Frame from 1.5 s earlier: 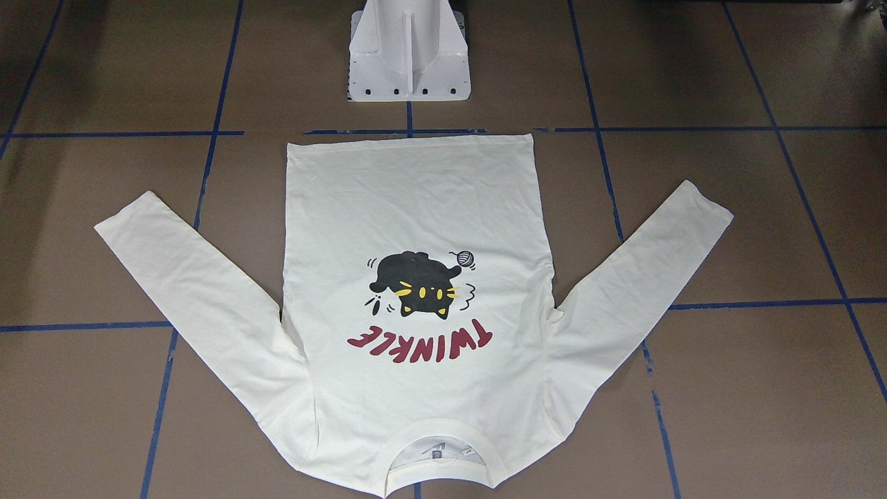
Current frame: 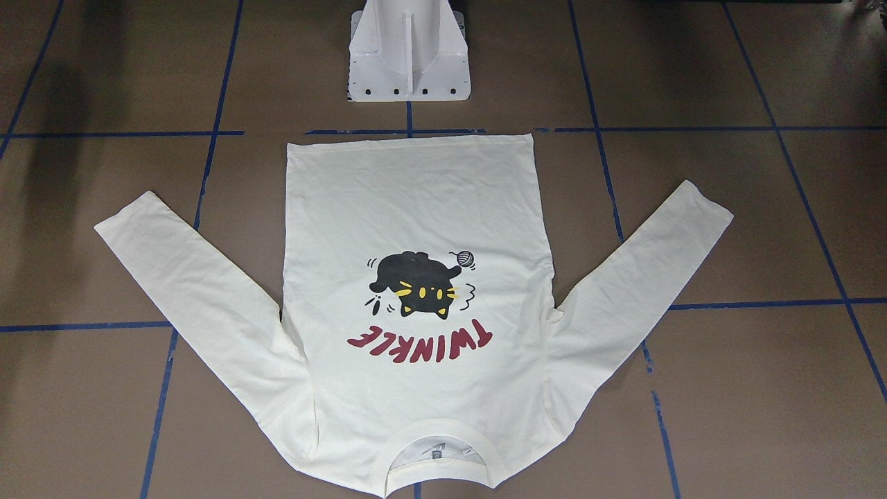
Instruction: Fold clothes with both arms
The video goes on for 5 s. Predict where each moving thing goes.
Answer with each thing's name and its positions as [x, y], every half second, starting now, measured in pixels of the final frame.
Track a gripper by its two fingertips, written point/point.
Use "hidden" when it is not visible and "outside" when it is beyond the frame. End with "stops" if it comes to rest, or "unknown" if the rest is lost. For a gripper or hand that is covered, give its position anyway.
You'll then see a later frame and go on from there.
cream long-sleeve cat shirt: [416, 313] [416, 313] [416, 313] [416, 313] [416, 313] [416, 313] [417, 313] [421, 314] [430, 315] [443, 316] [450, 316]
robot's right gripper: outside [73, 222]/[25, 227] [130, 222]/[83, 224] [141, 219]/[94, 220] [145, 215]/[100, 216] [140, 217]/[114, 217] [133, 216]/[132, 216] [154, 221]/[153, 221] [237, 263]/[236, 263] [395, 334]/[393, 334] [511, 342]/[509, 342]

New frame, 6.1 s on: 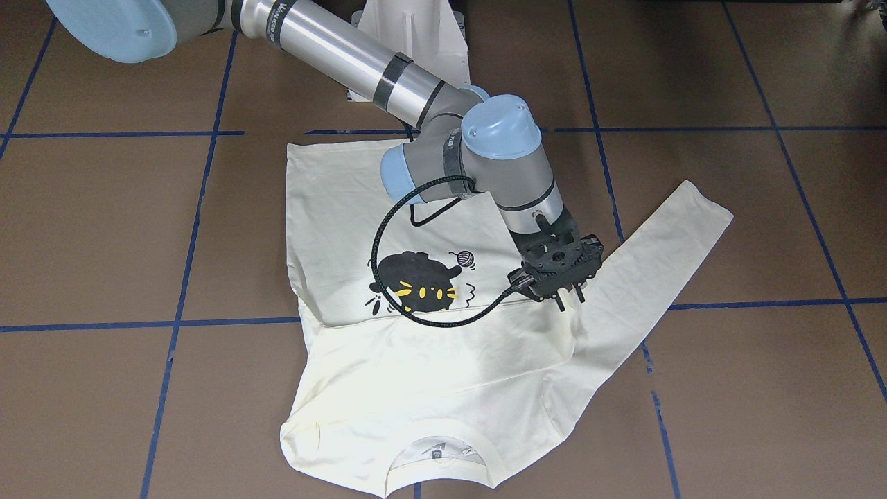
robot's left gripper: outside outside outside/[869, 215] [792, 199]/[754, 201] [740, 191]/[702, 201] [736, 202]/[700, 216] [740, 203]/[704, 218] [736, 204]/[704, 218] [732, 205]/[703, 218] [726, 207]/[703, 217] [717, 210]/[706, 215]
robot's right gripper: [583, 302]/[566, 309] [599, 290]/[548, 310] [526, 288]/[465, 299] [361, 280]/[301, 288] [267, 259]/[209, 266] [261, 253]/[203, 260] stops

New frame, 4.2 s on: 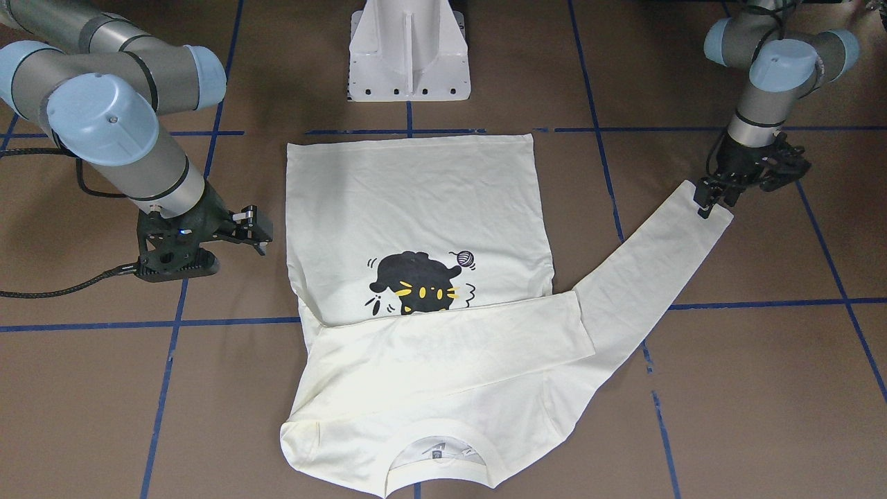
cream long-sleeve cat shirt: [452, 315] [452, 315] [452, 315] [450, 315] [448, 315] [442, 316] [435, 317] [430, 316] stops
robot's left gripper: [729, 206]/[703, 217] [723, 208]/[704, 216] [711, 212]/[709, 212] [701, 207]/[700, 207] [682, 219]/[681, 219] [635, 253]/[634, 253] [508, 282]/[507, 282] [369, 312]/[368, 312] [321, 324]/[310, 326] [335, 317]/[283, 322] [398, 293]/[344, 294]
robot's right gripper: [263, 252]/[205, 259] [263, 251]/[205, 259] [263, 251]/[205, 259] [260, 250]/[202, 257] [223, 242]/[166, 246] [195, 238]/[136, 240] [166, 233]/[108, 235] [152, 232]/[95, 234] [154, 233]/[97, 235] [156, 233]/[100, 235] [197, 224]/[143, 225]

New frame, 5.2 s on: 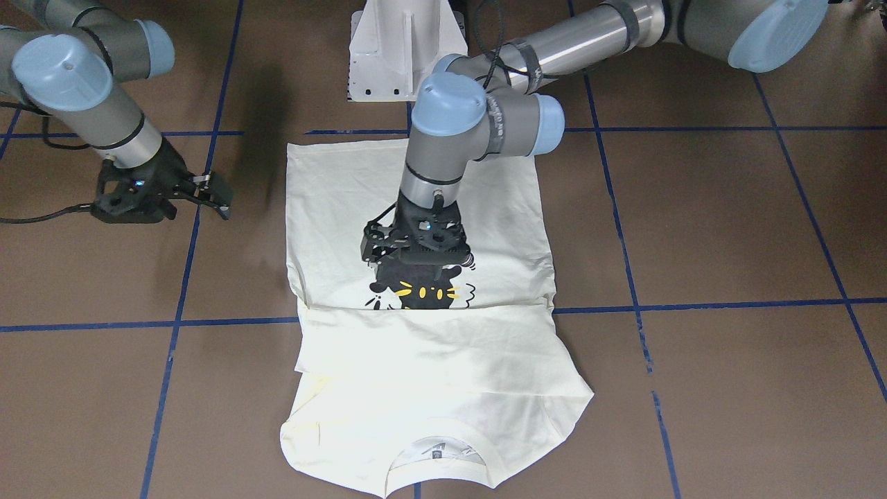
robot's left gripper: [429, 279]/[376, 278] [524, 235]/[472, 228] [572, 215]/[520, 206] [575, 213]/[523, 205] [574, 213]/[523, 204] [574, 213]/[522, 204] [574, 213]/[522, 204] [576, 212]/[525, 204] [575, 173]/[530, 174] [544, 148]/[508, 155] [543, 150]/[510, 157]
robot's right gripper: [227, 217]/[176, 217] [299, 183]/[255, 181] [318, 166]/[275, 165] [312, 164]/[270, 162] [310, 162]/[275, 161] [310, 158]/[279, 157] [300, 158]/[292, 158] [298, 147]/[297, 147] stops

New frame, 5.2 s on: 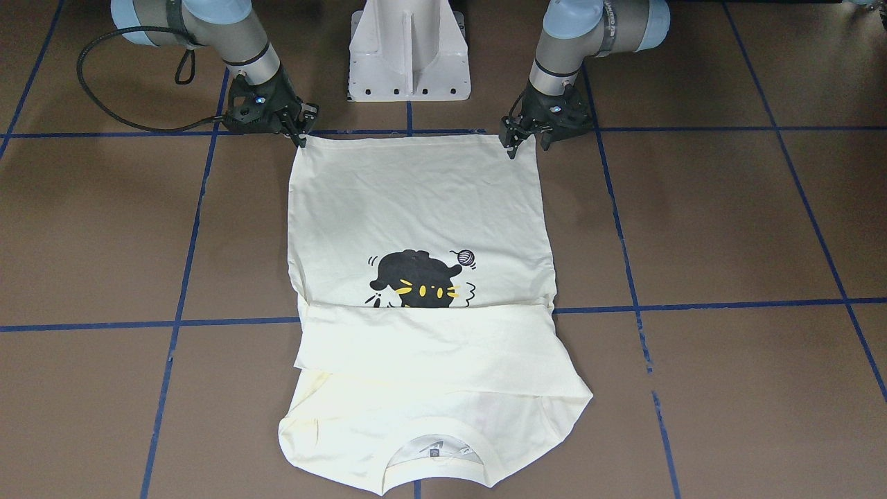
cream long-sleeve cat shirt: [427, 313] [427, 313] [427, 313] [427, 313] [426, 310] [426, 308] [425, 304] [418, 246] [412, 198] [412, 216] [412, 235]
robot's left gripper: [542, 149]/[512, 156] [545, 145]/[515, 152] [540, 142]/[514, 148] [532, 144]/[519, 147] [528, 145]/[524, 146] [530, 137]/[530, 137] [529, 116]/[528, 116] [522, 47]/[521, 47] [519, 29]/[518, 29] [539, 56]/[539, 56] [553, 93]/[553, 93]
robot's right gripper: [304, 146]/[303, 146] [304, 147]/[302, 147] [302, 148]/[301, 148] [302, 149]/[300, 149] [301, 149]/[300, 149] [301, 143]/[300, 143] [285, 115]/[284, 116] [272, 55]/[271, 55] [281, 57]/[280, 58] [270, 114]/[269, 114] [254, 165]/[252, 165]

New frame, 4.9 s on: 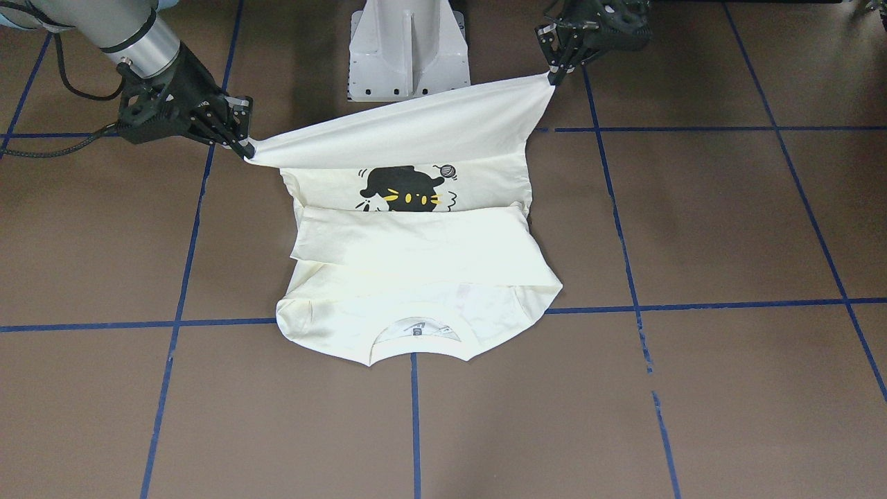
cream long-sleeve cat shirt: [412, 230] [414, 250] [417, 265] [419, 269] stops
robot's left gripper: [553, 85]/[552, 85] [566, 135]/[565, 135] [572, 211]/[571, 211] [586, 281]/[585, 282] [593, 299]/[593, 299] [583, 299]/[582, 299] [594, 290]/[568, 297] [603, 255]/[553, 265] [600, 248]/[549, 258] [597, 245]/[545, 253] [596, 244]/[544, 252]
robot's right gripper: [252, 157]/[251, 157] [260, 200]/[258, 201] [275, 277]/[273, 277] [271, 327]/[270, 327] [272, 336]/[271, 336] [283, 335]/[281, 335] [299, 322]/[262, 322] [302, 252]/[256, 254] [316, 228]/[273, 229] [315, 221]/[274, 223] [299, 214]/[292, 215]

